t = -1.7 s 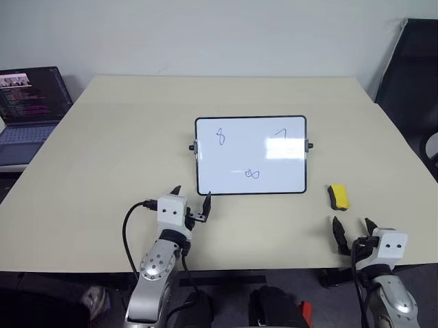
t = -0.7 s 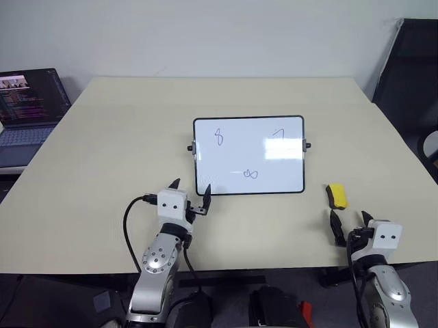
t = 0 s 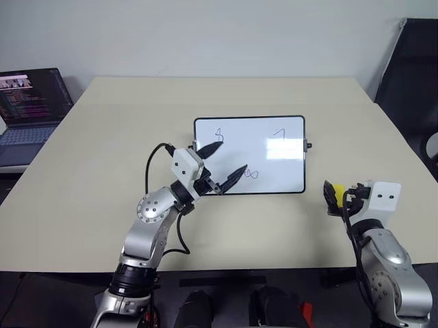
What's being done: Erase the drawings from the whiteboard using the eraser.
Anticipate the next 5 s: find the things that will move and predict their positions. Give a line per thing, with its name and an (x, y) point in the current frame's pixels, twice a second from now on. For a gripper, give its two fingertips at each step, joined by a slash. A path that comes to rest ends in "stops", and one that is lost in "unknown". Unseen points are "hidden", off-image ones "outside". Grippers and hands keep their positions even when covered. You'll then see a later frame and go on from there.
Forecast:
yellow and black eraser: (337, 197) (337, 197) (337, 197) (337, 197) (337, 197) (337, 197) (336, 193) (333, 171) (315, 154) (295, 139) (283, 134)
left gripper: (223, 141)/(248, 165) (237, 165)/(250, 193) (246, 179)/(252, 210) (245, 179)/(251, 210) (244, 179)/(250, 210) (244, 179)/(250, 210) (245, 177)/(251, 208) (237, 161)/(250, 188) (236, 153)/(249, 178) (236, 148)/(250, 173) (236, 146)/(250, 171)
right gripper: (325, 180)/(358, 183) (323, 183)/(354, 187) (321, 185)/(351, 189) (320, 186)/(350, 190) (321, 187)/(350, 191) (321, 189)/(348, 191) (326, 188)/(344, 189) (322, 165)/(341, 166) (305, 149)/(323, 149) (285, 135)/(303, 134) (273, 131)/(290, 129)

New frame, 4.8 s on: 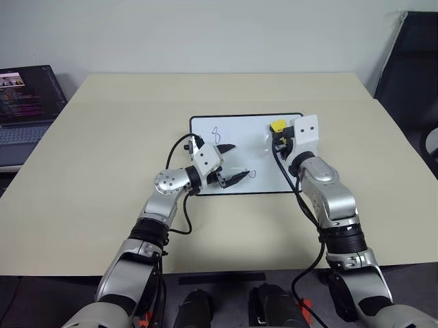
yellow and black eraser: (281, 133) (285, 137) (289, 141) (289, 143) (287, 148) (285, 153) (283, 139) (281, 130) (282, 127) (285, 128) (287, 128)
right gripper: (271, 128)/(289, 127) (275, 134)/(293, 131) (279, 140)/(296, 136) (280, 142)/(296, 137) (277, 148)/(294, 142) (276, 152)/(292, 146) (274, 140)/(289, 134) (273, 130)/(288, 124) (274, 128)/(289, 122) (275, 127)/(292, 122) (277, 127)/(294, 122)

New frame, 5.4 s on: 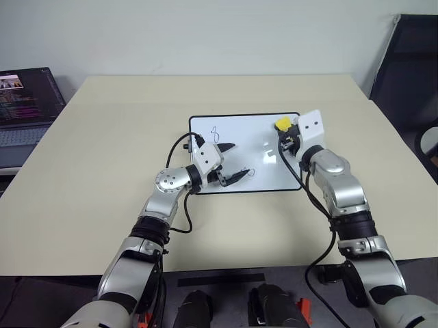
yellow and black eraser: (286, 130) (277, 153) (287, 156) (276, 155) (255, 167) (251, 172) (252, 173) (261, 176) (271, 177) (257, 166) (250, 169)
left gripper: (235, 144)/(250, 169) (235, 144)/(250, 169) (228, 152)/(244, 179) (220, 164)/(238, 189) (216, 166)/(235, 190) stops
right gripper: (276, 128)/(293, 123) (265, 150)/(284, 147) (274, 152)/(293, 149) (262, 153)/(280, 146) (246, 170)/(254, 158) (244, 176)/(249, 163) (245, 179)/(250, 166) (255, 181)/(259, 168) (265, 182)/(269, 169) (250, 171)/(256, 158) (243, 173)/(248, 160)

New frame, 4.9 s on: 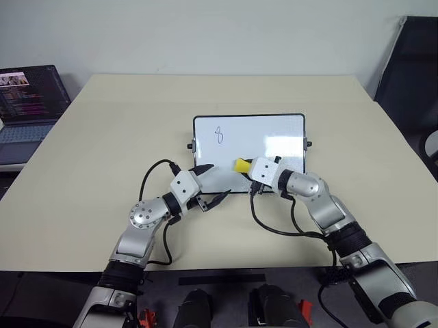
yellow and black eraser: (246, 168) (262, 172) (272, 175) (273, 158) (253, 132) (222, 119) (216, 125) (220, 125) (221, 132) stops
left gripper: (214, 165)/(231, 190) (214, 165)/(230, 190) (214, 165)/(230, 191) (207, 156)/(225, 179) (194, 146)/(217, 166) (190, 148)/(213, 167) (188, 150)/(211, 169) (184, 150)/(207, 168) (182, 146)/(206, 164) stops
right gripper: (240, 172)/(245, 160) (255, 176)/(260, 163) (265, 179)/(270, 166) (266, 161)/(274, 149) (245, 135)/(256, 124) (215, 122)/(226, 111) (209, 128)/(220, 117) (211, 127)/(224, 117) (211, 134)/(225, 124) stops

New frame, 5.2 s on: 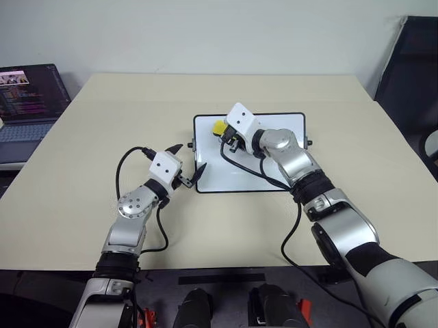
yellow and black eraser: (223, 132) (226, 145) (217, 132) (218, 140) (223, 143) (227, 146) (248, 149) (310, 155) (339, 179) (343, 183) (345, 186)
left gripper: (183, 144)/(207, 163) (183, 144)/(207, 163) (183, 145)/(207, 163) (183, 146)/(206, 164) (183, 145)/(207, 164) (184, 144)/(207, 163) (192, 144)/(214, 164) (232, 154)/(247, 182) (257, 167)/(266, 198) (255, 168)/(262, 200) (256, 172)/(263, 203)
right gripper: (214, 135)/(227, 124) (217, 148)/(229, 137) (209, 136)/(220, 125) (210, 144)/(222, 132) (214, 147)/(226, 135) (219, 150)/(230, 138) (239, 152)/(252, 141) (299, 154)/(315, 147) (328, 175)/(346, 173) (331, 178)/(350, 178) (334, 180)/(352, 181)

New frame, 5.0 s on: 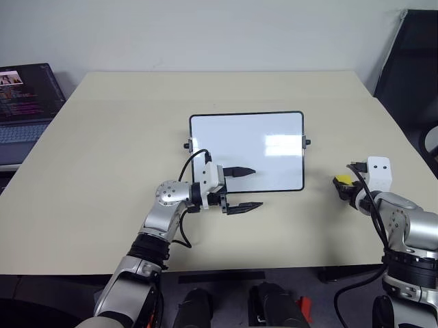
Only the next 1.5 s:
left gripper: (256, 172)/(263, 203) (256, 172)/(263, 203) (239, 168)/(253, 194) (218, 169)/(240, 189)
right gripper: (334, 180)/(352, 181) (333, 182)/(359, 183) (341, 182)/(370, 185) (346, 184)/(379, 187)

